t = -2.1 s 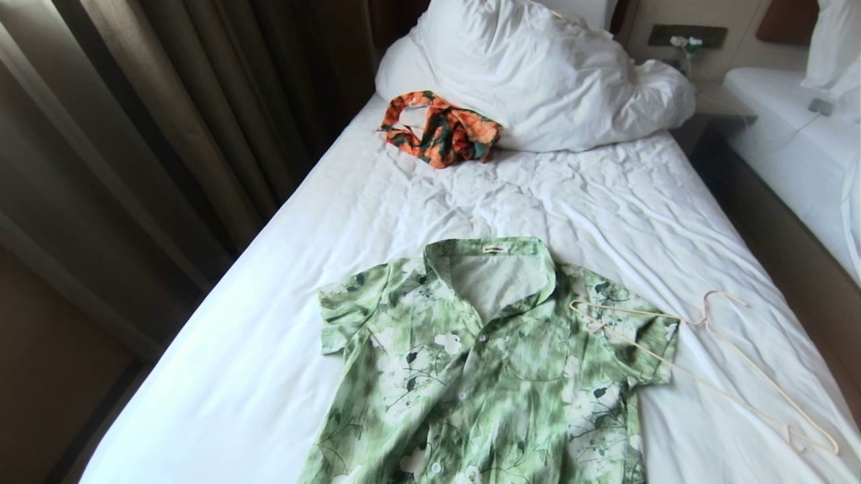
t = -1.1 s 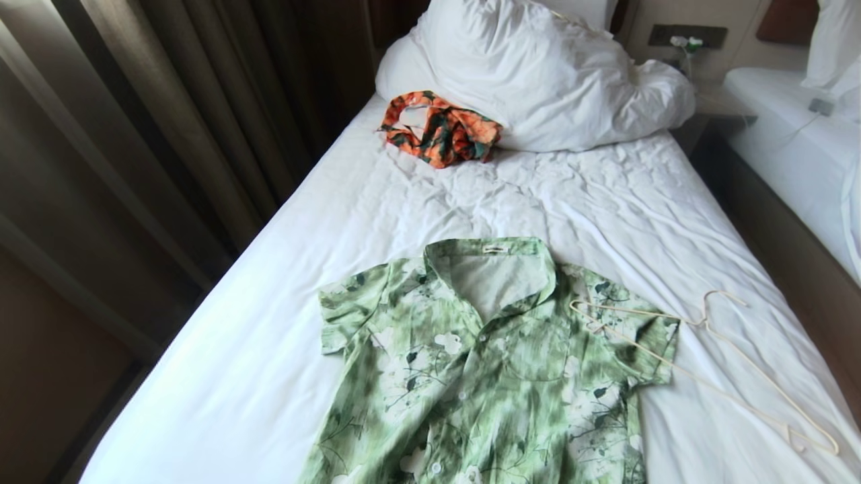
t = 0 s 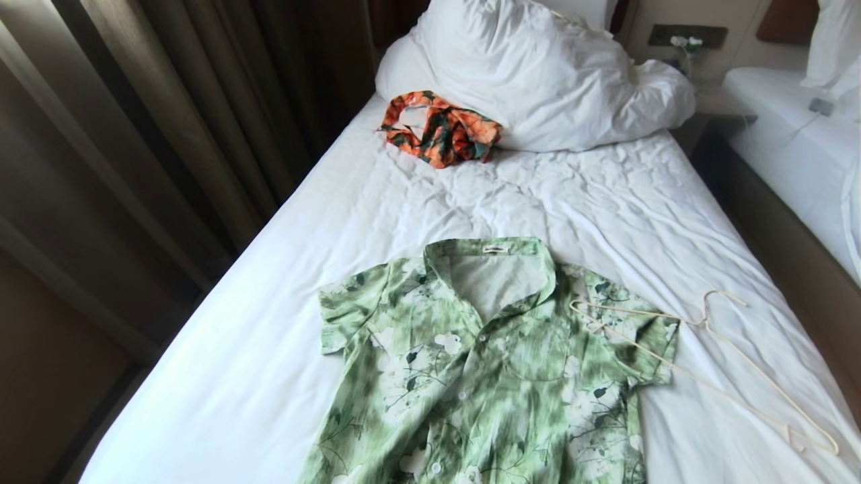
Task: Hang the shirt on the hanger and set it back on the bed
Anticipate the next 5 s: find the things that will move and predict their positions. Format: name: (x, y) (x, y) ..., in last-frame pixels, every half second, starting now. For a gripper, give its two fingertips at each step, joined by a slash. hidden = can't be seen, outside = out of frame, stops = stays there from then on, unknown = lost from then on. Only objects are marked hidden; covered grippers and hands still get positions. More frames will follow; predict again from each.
cream wire hanger: (708, 360) (708, 360) (708, 360) (708, 360) (705, 360) (696, 359) (694, 359) (692, 356) (701, 346) (719, 317) (731, 299)
robot's right gripper: outside outside outside (841, 387)/(852, 396) (769, 366)/(783, 382) (724, 366)/(731, 379) (705, 367)/(713, 378) (704, 367)/(708, 372) (717, 357)/(717, 357) (740, 327)/(740, 327) (765, 321)/(765, 320)

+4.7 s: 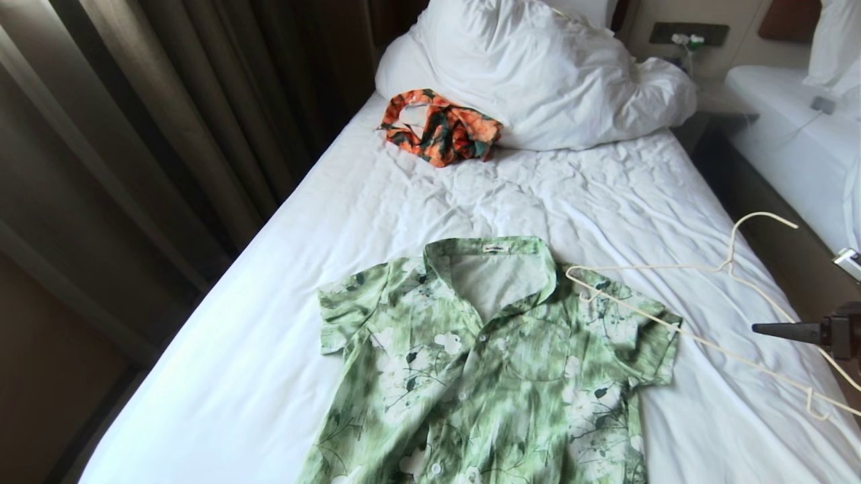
cream wire hanger: (724, 308) (735, 295) (731, 272) (710, 261) (711, 257) stops
robot's left gripper: outside outside outside outside outside (69, 482)/(71, 482) (251, 370)/(252, 370) (387, 292)/(387, 293) (431, 281)/(440, 282) (427, 278)/(460, 281) (424, 271)/(455, 275)
robot's right gripper: (747, 323)/(748, 323) (771, 318)/(772, 316) (773, 298)/(772, 296) (736, 284)/(736, 282) (737, 278)/(737, 276) (733, 275)/(733, 273) (734, 271)/(734, 268) (740, 265)/(740, 262) (742, 267)/(741, 265) stops

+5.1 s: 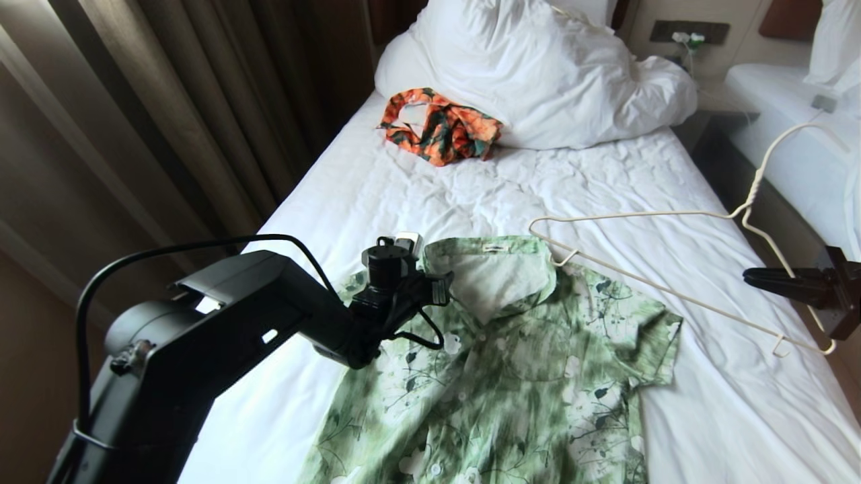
green floral shirt: (492, 368) (492, 367) (491, 363) (492, 361) (498, 363) (510, 364) (524, 365) stops
cream wire hanger: (709, 251) (701, 255) (681, 263) (632, 269) (609, 270) (602, 269) (597, 273) (584, 282) (575, 286) stops
robot's left gripper: (426, 272)/(451, 275) (432, 267)/(433, 267) (424, 251)/(425, 251) (439, 232)/(440, 233) (505, 247)/(506, 247) (571, 245)/(573, 245) (652, 280)/(654, 280) (673, 267)/(675, 267) (729, 305)/(732, 306) (689, 298)/(746, 319) (623, 313)/(729, 360)
robot's right gripper: (737, 272)/(737, 270) (729, 276)/(728, 273) (711, 282)/(711, 280) (666, 285)/(666, 283) (648, 282)/(648, 280) (635, 287)/(635, 285) (636, 288)/(636, 285) (610, 310)/(609, 307) stops

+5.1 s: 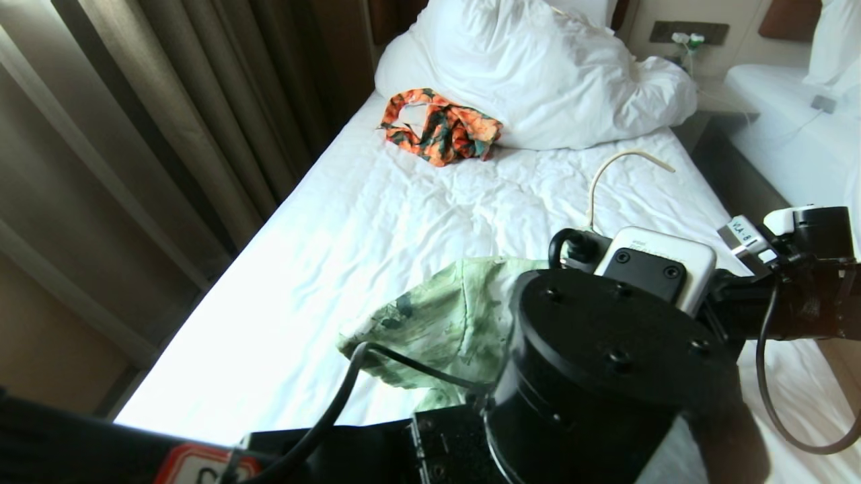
green floral shirt: (525, 368) (525, 368) (527, 369) (526, 372) (525, 375) (522, 380) (517, 385) (511, 390) (502, 395) (487, 375) (484, 379)
cream wire hanger: (572, 288) (574, 289) (575, 289) (571, 295) (569, 300) (559, 309) (554, 315) (550, 321) (543, 325) (519, 284) (511, 293)
robot's left gripper: (617, 317)/(717, 362) (584, 313)/(586, 314) (498, 243)/(525, 265) (507, 235)/(552, 282) (520, 266)/(568, 324) (538, 287)/(556, 309) (545, 294)/(548, 297) (543, 293)/(546, 297) (538, 326)/(541, 330) (514, 283)/(518, 286) (508, 296)/(512, 300)
robot's right gripper: (611, 313)/(610, 310) (612, 313)/(611, 309) (611, 311)/(611, 308) (609, 317)/(608, 314) (607, 320)/(607, 317) (606, 321)/(606, 318) (608, 325)/(606, 317) (623, 343)/(611, 297) (640, 284)/(650, 250) (683, 244)/(702, 225) (700, 232)/(711, 234)

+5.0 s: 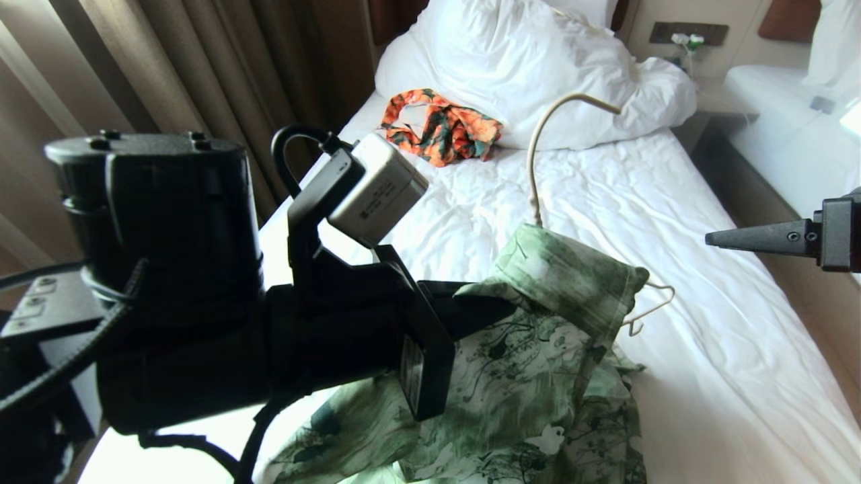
green floral shirt: (484, 379) (489, 397) (485, 408) (484, 414) (484, 416) (484, 417) (486, 418) (487, 416) (485, 411) (482, 410) (484, 403)
cream wire hanger: (511, 293) (507, 331) (499, 351) (499, 365) (499, 369) (500, 372) (503, 374) (503, 369) (500, 360) (487, 364) (469, 357)
robot's left gripper: (508, 296)/(512, 300) (502, 341)/(506, 346) (490, 354)/(493, 359) (487, 361)/(491, 366) (487, 367)/(491, 372) (488, 368)/(492, 374) (490, 366)/(493, 372) (491, 358)/(494, 363) (487, 351)/(490, 356) (476, 355)/(479, 360) (456, 348)/(460, 352)
robot's right gripper: (700, 232)/(711, 234) (639, 255)/(640, 255) (563, 300)/(571, 299) (536, 325)/(557, 313) (545, 320)/(566, 305) (525, 339)/(546, 317) (512, 354)/(531, 328) (518, 358)/(528, 343) (536, 349)/(536, 349) (568, 326)/(569, 325) (595, 310)/(595, 310)

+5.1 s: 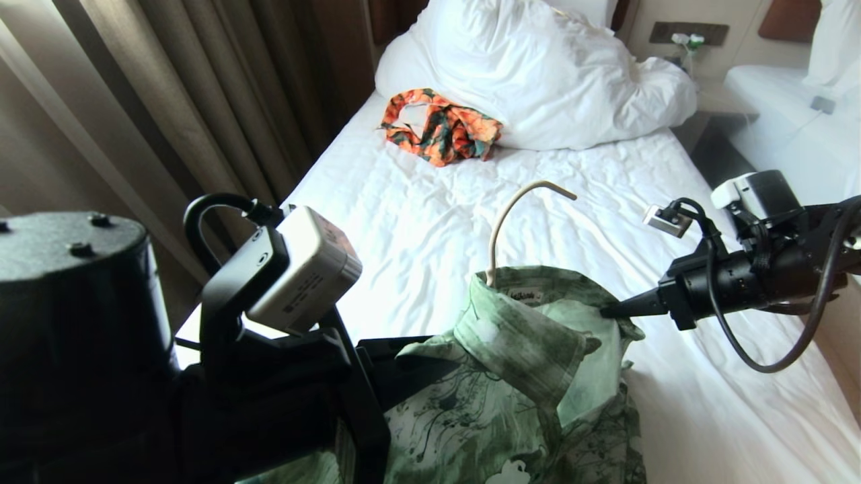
green floral shirt: (484, 402) (497, 383) (510, 366) (521, 362) (531, 358) (562, 351) (577, 348) (566, 341) (559, 336) (553, 332) (546, 328)
cream wire hanger: (467, 356) (460, 342) (454, 331) (462, 340) (470, 350) (533, 361) (572, 363) (567, 290) (569, 270) (571, 254) (573, 238)
robot's left gripper: (454, 346)/(457, 350) (435, 330)/(439, 334) (445, 309)/(449, 313) (458, 312)/(462, 315) (463, 344)/(467, 348) (522, 361)/(526, 365) (557, 358)/(561, 362) (564, 285)/(569, 287) (561, 285)/(565, 287) (564, 261)/(569, 263) (573, 229)/(577, 230)
robot's right gripper: (598, 310)/(599, 309) (620, 298)/(620, 298) (630, 285)/(630, 284) (606, 259)/(606, 259) (626, 244)/(626, 243) (636, 230)/(636, 229) (645, 219)/(645, 219) (649, 237)/(649, 236) (659, 257)/(658, 257) (693, 284)/(692, 283) (722, 313)/(695, 271)

